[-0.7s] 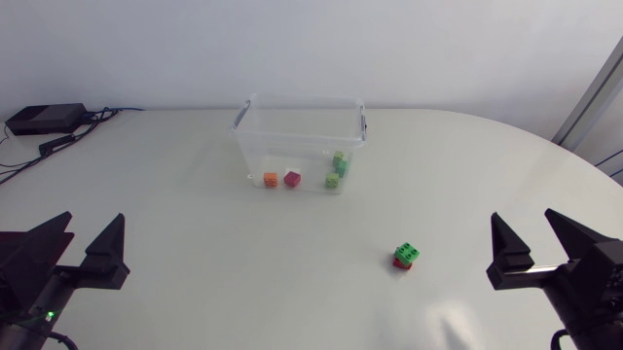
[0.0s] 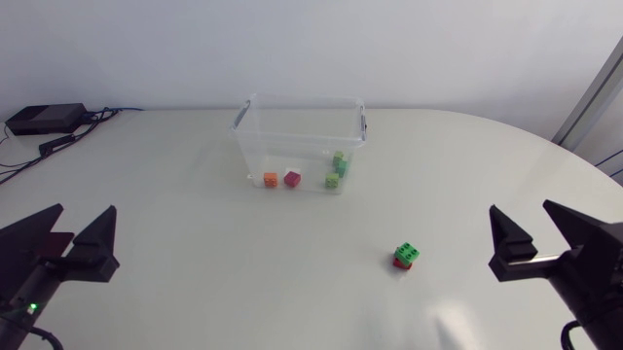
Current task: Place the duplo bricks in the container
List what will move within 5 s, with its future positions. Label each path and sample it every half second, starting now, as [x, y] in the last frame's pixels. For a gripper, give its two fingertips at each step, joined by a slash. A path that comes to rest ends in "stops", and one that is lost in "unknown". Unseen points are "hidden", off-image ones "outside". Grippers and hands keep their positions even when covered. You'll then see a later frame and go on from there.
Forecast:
green duplo brick: [407, 254] [407, 254] [407, 254] [407, 254] [407, 254] hidden hidden [432, 169] [444, 163] [457, 157] [465, 155]
robot's left gripper: [67, 209]/[123, 212] [119, 188]/[167, 197] [197, 210]/[231, 229] [225, 219]/[253, 245] [255, 221]/[280, 251] [282, 217]/[303, 253] [302, 229]/[318, 269] [342, 232]/[350, 275] [374, 240]/[378, 284] [388, 243]/[391, 285] [394, 245]/[398, 284]
robot's right gripper: [483, 211]/[539, 206] [457, 197]/[507, 189] [439, 198]/[480, 196] [412, 238]/[443, 246] [396, 256]/[428, 246] [400, 264]/[416, 257] [408, 224]/[421, 218] [431, 176]/[444, 173] [448, 162]/[462, 161] [455, 165]/[468, 164] [454, 166]/[467, 165]

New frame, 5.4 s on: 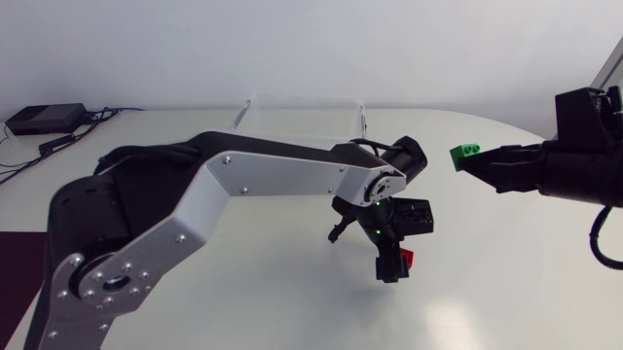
green duplo brick: [465, 157] [468, 156] [468, 157] [475, 142] [457, 117] [386, 92] hidden hidden [286, 160] stops
red duplo brick: [403, 259] [403, 259] [403, 260] [387, 250] [340, 180] [275, 86] [267, 82] [274, 131] [276, 156] stops
robot's left gripper: [396, 243]/[399, 282] [397, 246]/[399, 284] [396, 255]/[398, 278] [390, 261]/[391, 275] [332, 182]/[336, 196] [257, 79]/[266, 87] [266, 96]/[275, 102] [254, 87]/[278, 102] [190, 20]/[232, 38] [104, 22]/[161, 41] [26, 59]/[97, 79]
robot's right gripper: [455, 168]/[468, 167] [457, 167]/[471, 166] [458, 169]/[471, 168] [461, 162]/[475, 162] [446, 129]/[460, 129] [373, 105]/[387, 104] [340, 97]/[353, 96] [329, 103]/[341, 101] [313, 117]/[346, 111] [357, 92]/[402, 86] [431, 112]/[482, 106]

